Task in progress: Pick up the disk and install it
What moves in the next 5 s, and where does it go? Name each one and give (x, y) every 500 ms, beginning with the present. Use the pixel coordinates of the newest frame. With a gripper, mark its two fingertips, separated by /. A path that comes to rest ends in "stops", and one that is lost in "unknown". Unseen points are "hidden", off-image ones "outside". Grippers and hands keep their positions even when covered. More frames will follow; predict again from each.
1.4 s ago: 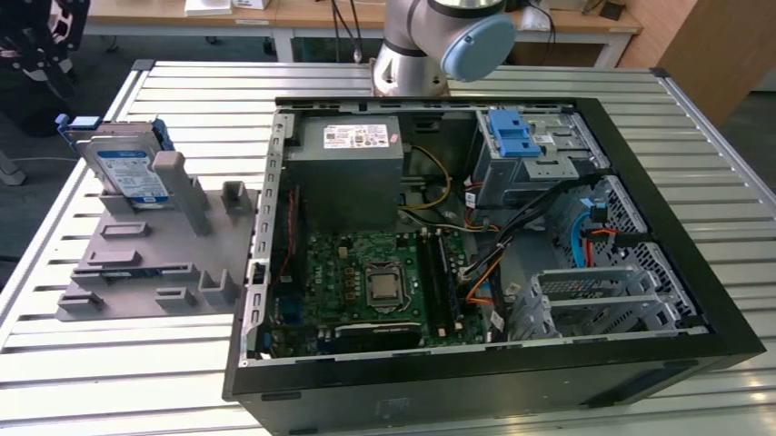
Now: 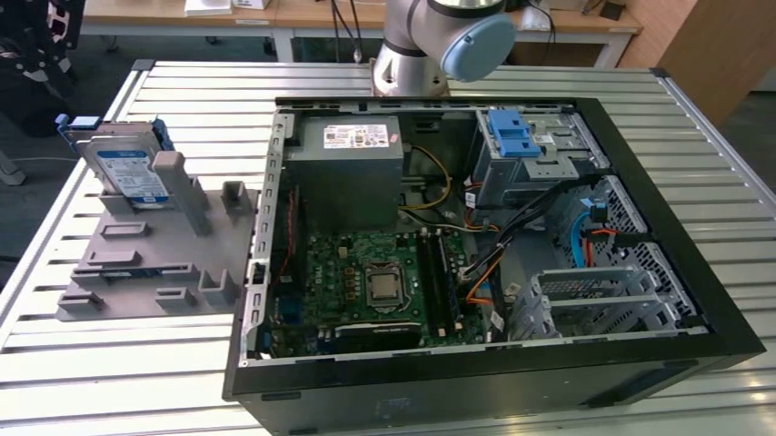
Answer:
gripper: (67, 100)/(67, 100) (67, 100)/(67, 100) (67, 100)/(66, 101) (68, 102)/(68, 102) (71, 103)/(71, 104) (73, 105)/(73, 105) (74, 107)/(74, 107) (76, 110)/(76, 110) (78, 112)/(76, 115) (83, 107)/(70, 121) (87, 102)/(67, 128)

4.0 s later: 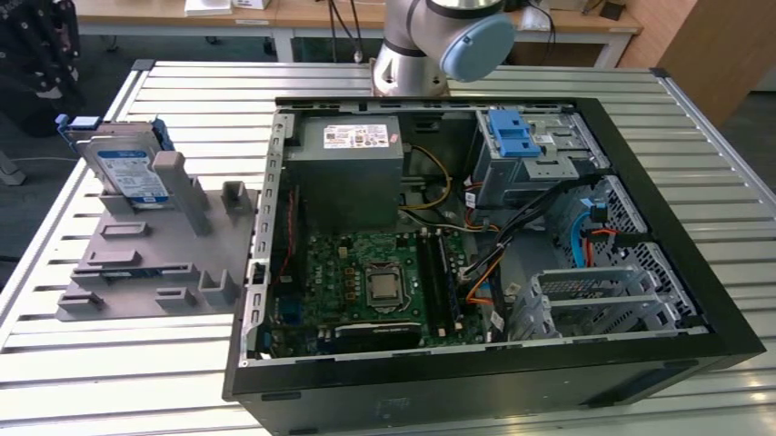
gripper: (78, 112)/(76, 115) (83, 107)/(70, 121) (87, 102)/(67, 128) (90, 105)/(67, 135) (90, 108)/(68, 138) (91, 108)/(68, 139) stops

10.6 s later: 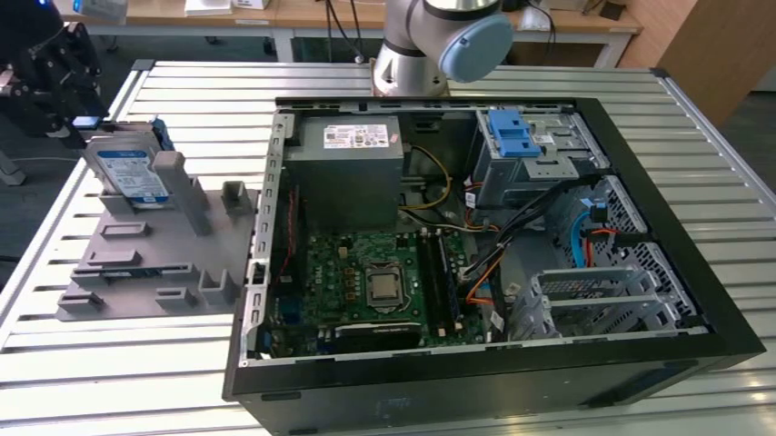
gripper: (101, 122)/(81, 152) (100, 125)/(80, 155) (100, 130)/(81, 159) (103, 130)/(85, 159) (104, 133)/(87, 161) (104, 138)/(90, 160) (104, 139)/(91, 161) stops

